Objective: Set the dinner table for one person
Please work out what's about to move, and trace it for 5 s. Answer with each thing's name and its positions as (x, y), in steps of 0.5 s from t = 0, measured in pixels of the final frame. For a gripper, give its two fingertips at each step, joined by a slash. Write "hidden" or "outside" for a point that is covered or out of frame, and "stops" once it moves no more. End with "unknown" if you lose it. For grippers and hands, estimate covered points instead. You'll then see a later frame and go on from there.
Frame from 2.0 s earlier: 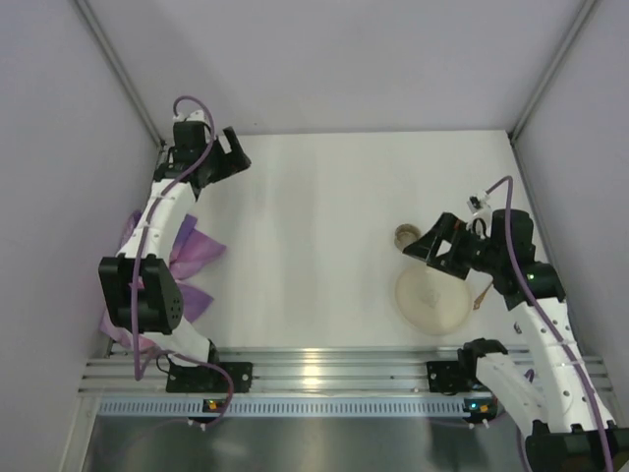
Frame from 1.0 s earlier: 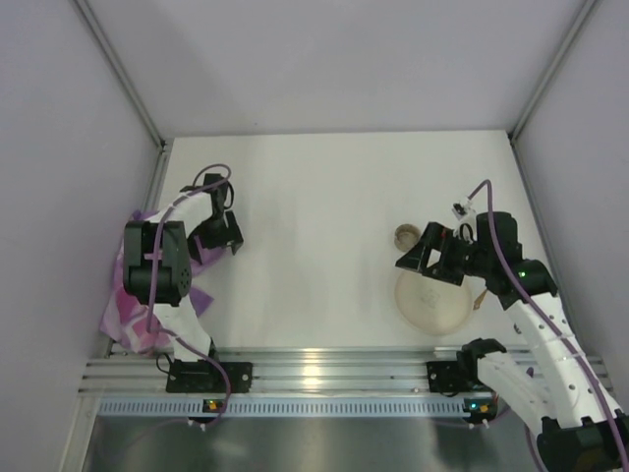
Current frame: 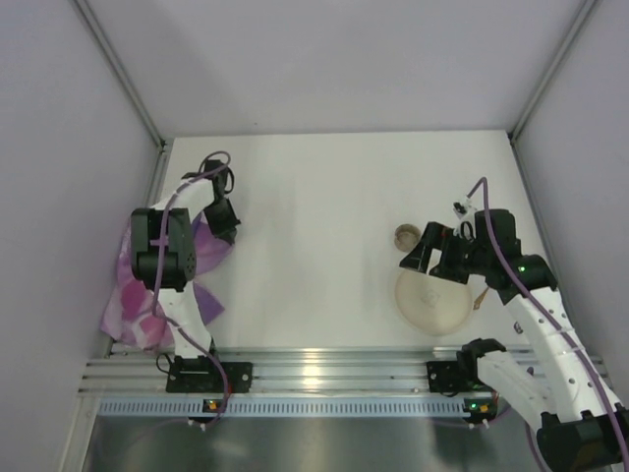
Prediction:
purple Elsa placemat: (161, 278) (236, 250) (263, 247) (263, 247) (269, 248) (285, 250) (299, 252) stops
robot's left gripper: (233, 242)/(233, 242) (346, 191)/(370, 176) (308, 182)/(336, 168) (256, 248)/(288, 238) (246, 254)/(279, 243) (245, 255)/(278, 245) (251, 256)/(284, 246) (253, 253)/(286, 243) (252, 252)/(284, 242) (223, 270)/(254, 257) (212, 287)/(242, 273)
robot's right gripper: (402, 263)/(429, 271) (405, 263)/(434, 270) (384, 257)/(411, 262) (342, 274)/(368, 276) (342, 282)/(354, 282) (365, 279)/(365, 279) (406, 268)/(406, 268) (387, 252)/(412, 247) (431, 238)/(453, 239) (417, 236)/(434, 238) (424, 235)/(425, 235)

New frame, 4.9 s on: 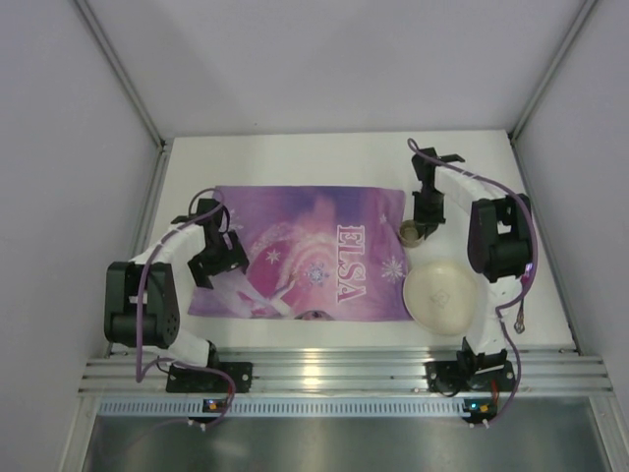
small beige cup: (411, 233) (399, 200) (383, 204) (372, 212) (372, 212) (372, 212) (372, 212) (372, 212) (372, 212) (372, 212) hidden
cream plate: (443, 297) (443, 297) (443, 297) (443, 297) (443, 297) (443, 297) (443, 297) (465, 290) (475, 272) (412, 223) (316, 240)
gold spoon: hidden hidden hidden (490, 284) (490, 284) (490, 284) (490, 284) hidden hidden hidden (503, 283)
robot's left gripper: (213, 286)/(243, 272) (206, 290)/(236, 275) (206, 272)/(234, 254) (203, 268)/(232, 249) (216, 278)/(244, 259) (224, 276)/(252, 258) (223, 277)/(250, 259) (224, 280)/(252, 262) (224, 275)/(252, 259) (220, 254)/(248, 237) (196, 253)/(227, 232)
robot's right gripper: (423, 238)/(424, 238) (419, 204)/(420, 204) (384, 215)/(385, 215) (378, 217)/(393, 218) (424, 222)/(457, 224) (429, 246)/(460, 252) (426, 258)/(456, 267) (428, 264)/(454, 271) (445, 265)/(446, 265) (380, 206)/(381, 206) (287, 243)/(288, 243)

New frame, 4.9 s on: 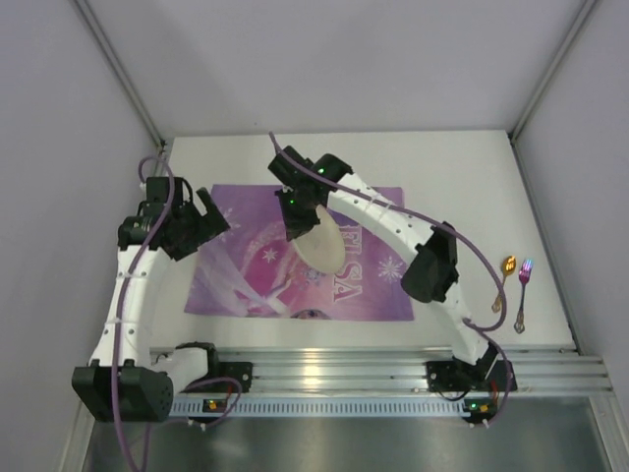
purple Elsa placemat: (301, 253) (301, 253) (301, 253) (301, 253) (301, 253) (301, 253) (310, 253) (316, 253) stops
cream plate: (317, 239) (307, 245) (299, 246) (296, 246) (296, 246) (296, 246) (304, 246) stops
robot's left gripper: (197, 248)/(227, 228) (190, 270)/(222, 249) (188, 271)/(220, 250) (205, 263)/(234, 242) (213, 261)/(241, 241) (210, 262)/(238, 242) (211, 264)/(240, 244) (214, 262)/(242, 242) (219, 271)/(248, 253) (220, 270)/(250, 256) (222, 271)/(251, 257)
robot's right gripper: (290, 238)/(291, 238) (271, 244)/(272, 244) (251, 250)/(269, 250) (391, 234)/(408, 240) (403, 252)/(415, 256) (404, 253)/(404, 253) (415, 249)/(415, 249) (417, 244)/(430, 249) (479, 232)/(514, 251) (493, 269)/(520, 289) (494, 279)/(511, 292)

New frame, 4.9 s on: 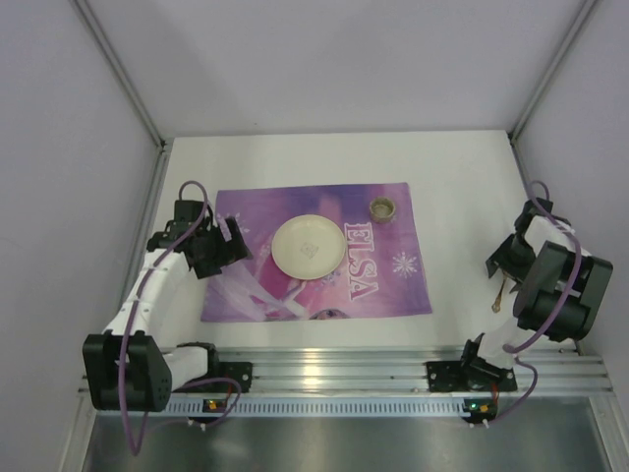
gold spoon: (503, 283) (499, 282) (484, 272) (423, 242) (387, 245) (370, 255) stops
iridescent purple fork: hidden hidden (523, 294) hidden hidden (523, 294) (523, 294) (523, 294) (523, 290) (516, 285) (481, 259)
robot's left gripper: (222, 270)/(251, 256) (221, 272)/(251, 258) (221, 276)/(250, 260) (212, 271)/(243, 255) (206, 270)/(237, 254) (205, 269)/(236, 253) (207, 271)/(238, 255) (219, 273)/(251, 261) stops
robot's right gripper: (493, 278)/(512, 291) (499, 283)/(501, 284) (487, 275)/(488, 275) (427, 236)/(427, 236) (373, 248)/(373, 248) (366, 257)/(373, 257) (422, 221)/(444, 229) (510, 278)/(526, 297) (514, 289)/(527, 304) (518, 286)/(519, 288) (481, 264)/(482, 264)

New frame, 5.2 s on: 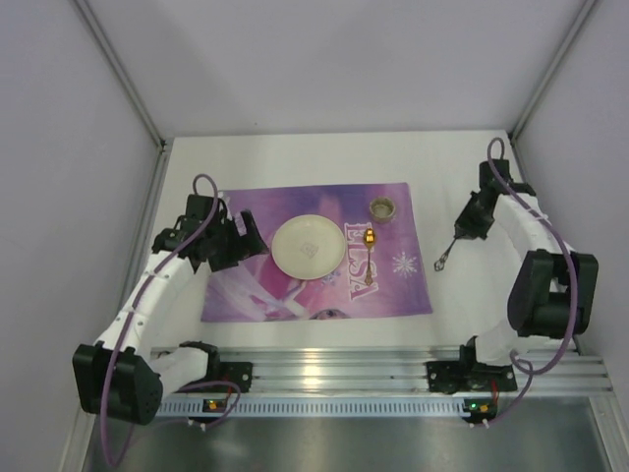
iridescent purple fork: (456, 239) (405, 212) (404, 211) (395, 216) (292, 217) (252, 238) (254, 256) stops
robot's left gripper: (238, 262)/(268, 250) (345, 239)/(371, 239) (384, 250)/(400, 251) (392, 248)/(392, 248) (290, 241)/(290, 241) (264, 261)/(264, 261) (258, 279)/(262, 276) (245, 284)/(255, 277) (216, 231)/(228, 225) (195, 217)/(230, 211) (203, 247)/(234, 240)
robot's right gripper: (457, 236)/(457, 236) (407, 208)/(407, 209) (404, 210)/(405, 210) (393, 212)/(397, 214) (385, 179)/(418, 194) (388, 210)/(420, 223) (391, 220)/(423, 232) (390, 222)/(422, 233) (383, 213)/(414, 221) (404, 215)/(435, 214) (416, 231)/(446, 229)

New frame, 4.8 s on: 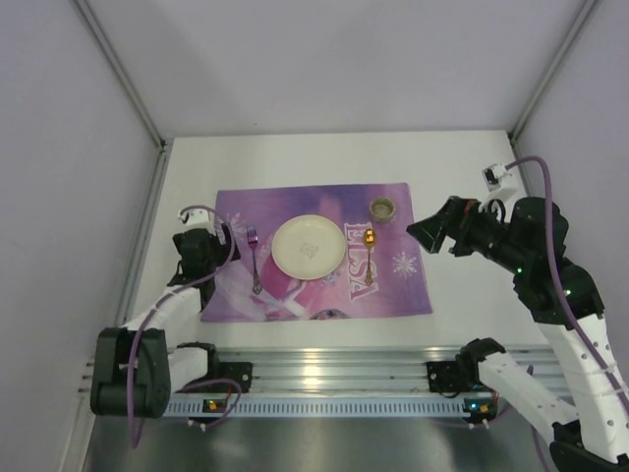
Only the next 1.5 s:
robot's left gripper: (201, 248)/(232, 241) (208, 233)/(239, 229) stops
robot's right gripper: (410, 225)/(440, 224) (424, 240)/(456, 241) (439, 246)/(475, 250) (437, 242)/(473, 246)

